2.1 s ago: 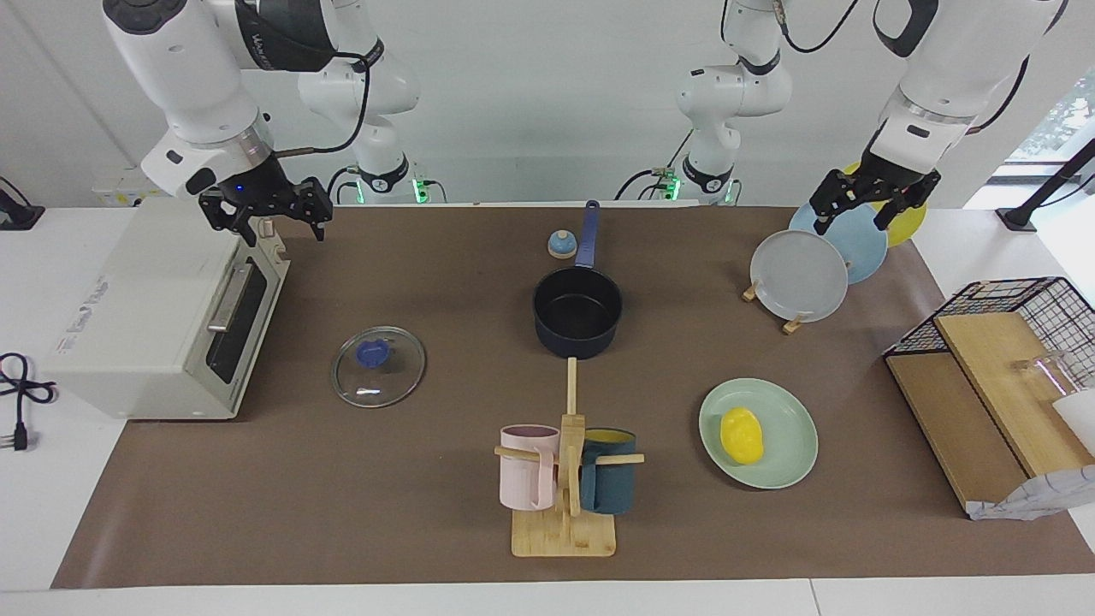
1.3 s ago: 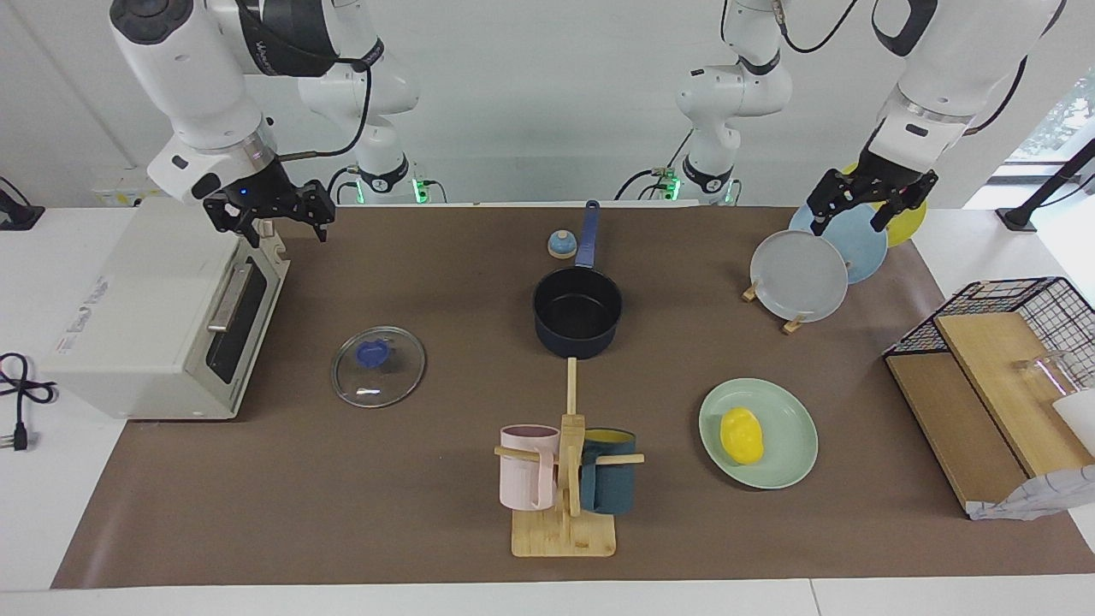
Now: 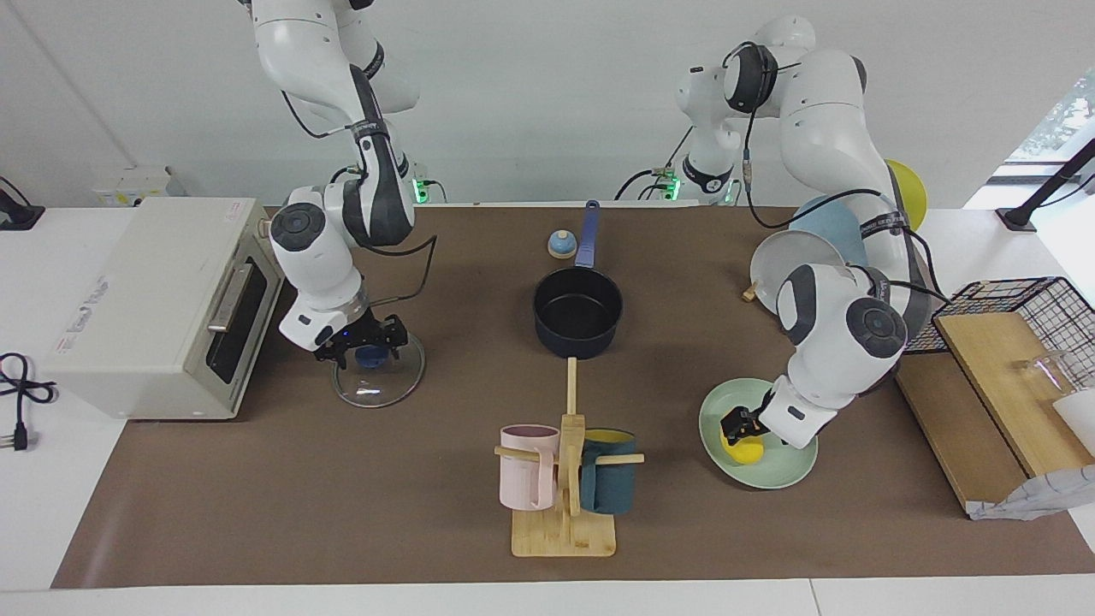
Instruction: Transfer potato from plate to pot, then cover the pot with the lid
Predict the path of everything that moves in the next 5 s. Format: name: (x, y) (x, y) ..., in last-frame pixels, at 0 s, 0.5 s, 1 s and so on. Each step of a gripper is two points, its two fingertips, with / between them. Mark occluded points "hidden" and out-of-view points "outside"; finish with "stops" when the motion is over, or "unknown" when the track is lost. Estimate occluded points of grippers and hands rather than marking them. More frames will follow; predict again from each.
yellow potato: (743, 440) (746, 441) (751, 438) (702, 359) (609, 299) (584, 306) (581, 317) stops
glass lid with blue knob: (378, 366) (378, 366) (380, 366) (372, 347) (353, 308) (334, 262) (340, 264) (340, 265) (407, 275) (531, 284) (583, 292)
robot's left gripper: (734, 442)/(784, 441) (730, 442)/(772, 440) (737, 439)/(769, 438) (689, 329)/(724, 325) (587, 303)/(618, 301) (568, 308)/(597, 305) (565, 325)/(592, 322) (562, 323)/(599, 319) (649, 286)/(702, 280) (804, 261)/(862, 259) (823, 255)/(881, 252)
robot's right gripper: (345, 366)/(394, 357) (352, 366)/(400, 357) (361, 366)/(393, 359) (358, 357)/(392, 349) (332, 305)/(370, 296) (308, 260)/(350, 252) (319, 262)/(360, 253) (319, 262)/(360, 253) (384, 272)/(424, 265) (514, 281)/(549, 276) (572, 287)/(604, 283)

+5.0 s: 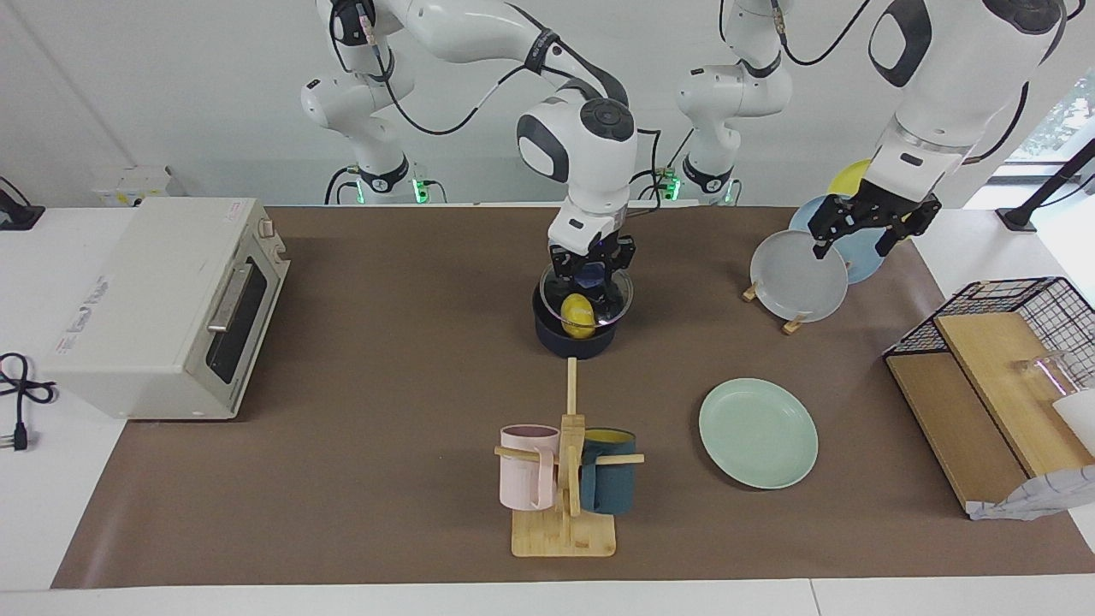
robot's left gripper: (823, 254)/(881, 251) (826, 237)/(884, 234) (824, 235)/(883, 232) (821, 233)/(879, 230) (814, 230)/(872, 228) (816, 229)/(874, 227) (816, 228)/(874, 227) (817, 228)/(874, 226) (820, 228)/(877, 226) (822, 227)/(879, 224) (830, 203)/(889, 201)
robot's right gripper: (572, 288)/(604, 284) (566, 294)/(598, 291) (562, 299)/(594, 296) (562, 299)/(594, 296) (561, 299)/(593, 296) (562, 300)/(594, 297) (562, 300)/(594, 297) (554, 299)/(600, 295) (537, 291)/(589, 288) (413, 267)/(474, 266) (298, 245)/(363, 243)

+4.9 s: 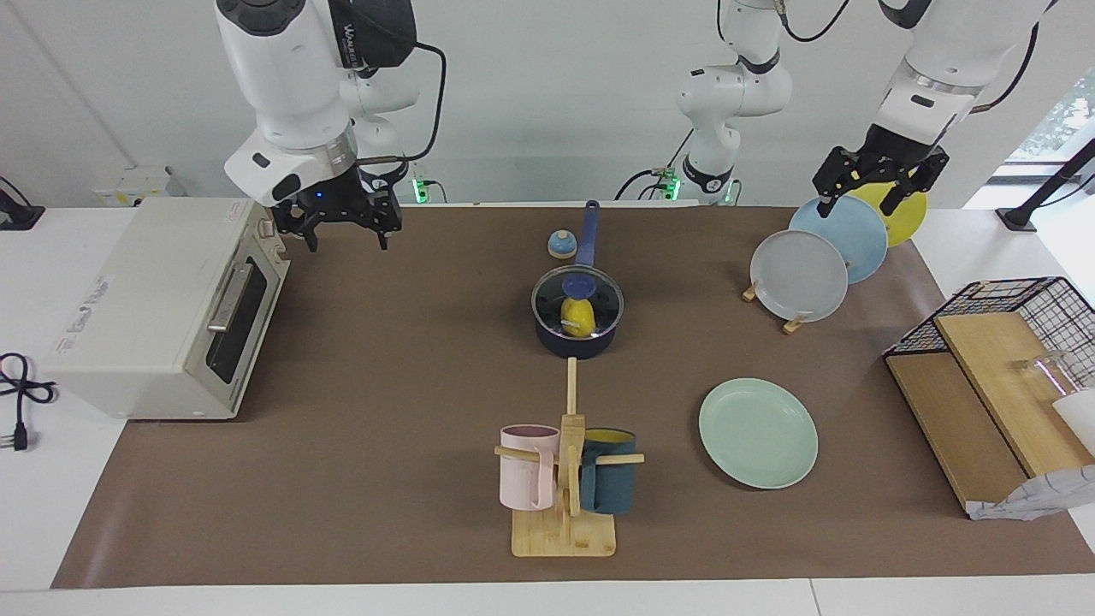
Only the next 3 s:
robot's left gripper: (827, 212)/(886, 209) (832, 182)/(892, 180) (815, 203)/(872, 201) stops
robot's right gripper: (315, 247)/(380, 246) (285, 236)/(350, 236) (266, 233)/(329, 235) (241, 234)/(304, 237) (234, 236)/(297, 240) stops

